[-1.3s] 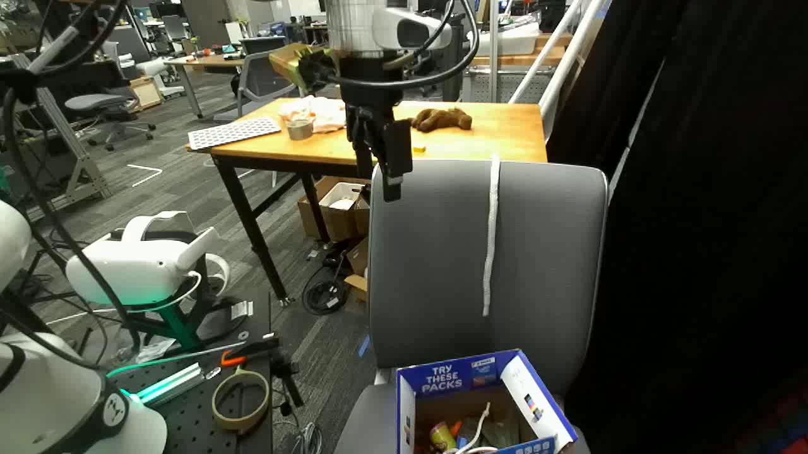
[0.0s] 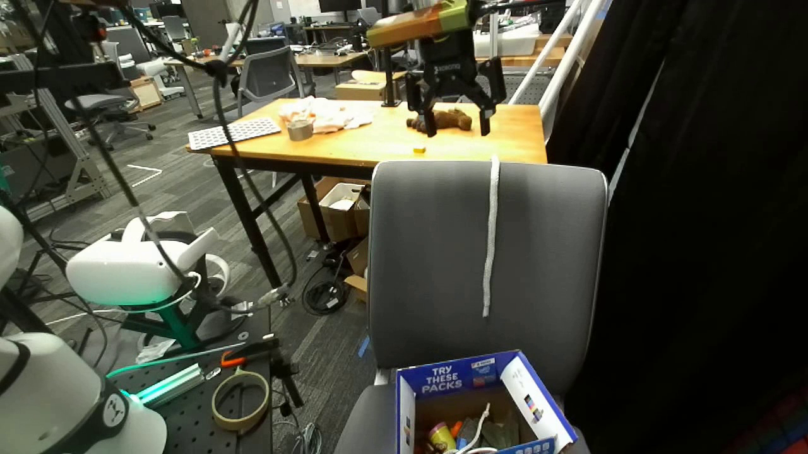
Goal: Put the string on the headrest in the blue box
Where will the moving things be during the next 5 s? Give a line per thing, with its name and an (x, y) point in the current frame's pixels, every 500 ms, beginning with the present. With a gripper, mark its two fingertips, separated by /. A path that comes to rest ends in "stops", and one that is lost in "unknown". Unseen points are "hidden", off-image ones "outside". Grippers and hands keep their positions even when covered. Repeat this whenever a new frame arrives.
white string: (491, 235) (491, 235) (490, 235) (482, 231) (476, 209) (475, 177) (452, 216) (439, 266) (447, 291) (456, 316) (454, 332)
gripper: (485, 134)/(435, 137) (506, 159)/(458, 161) (507, 176)/(473, 177) (496, 176)/(489, 176) (497, 163)/(493, 163) (501, 118)/(497, 118) (472, 201)/(469, 200) (437, 287)/(434, 286) (473, 277)/(470, 276) (487, 278)/(485, 276) (471, 341)/(469, 339)

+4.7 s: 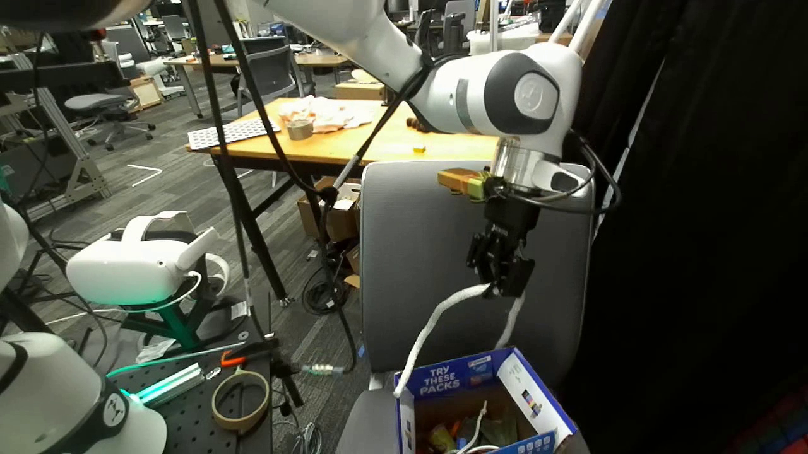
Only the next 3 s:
white string: (458, 324) (451, 336) (458, 345) (490, 348) (534, 337) hidden hidden
gripper: (487, 305)/(485, 303) (466, 343)/(464, 341) (462, 345)/(460, 344) (496, 334)/(493, 334) (532, 276)/(523, 279) (555, 282)/(527, 287) (563, 282)/(532, 279)

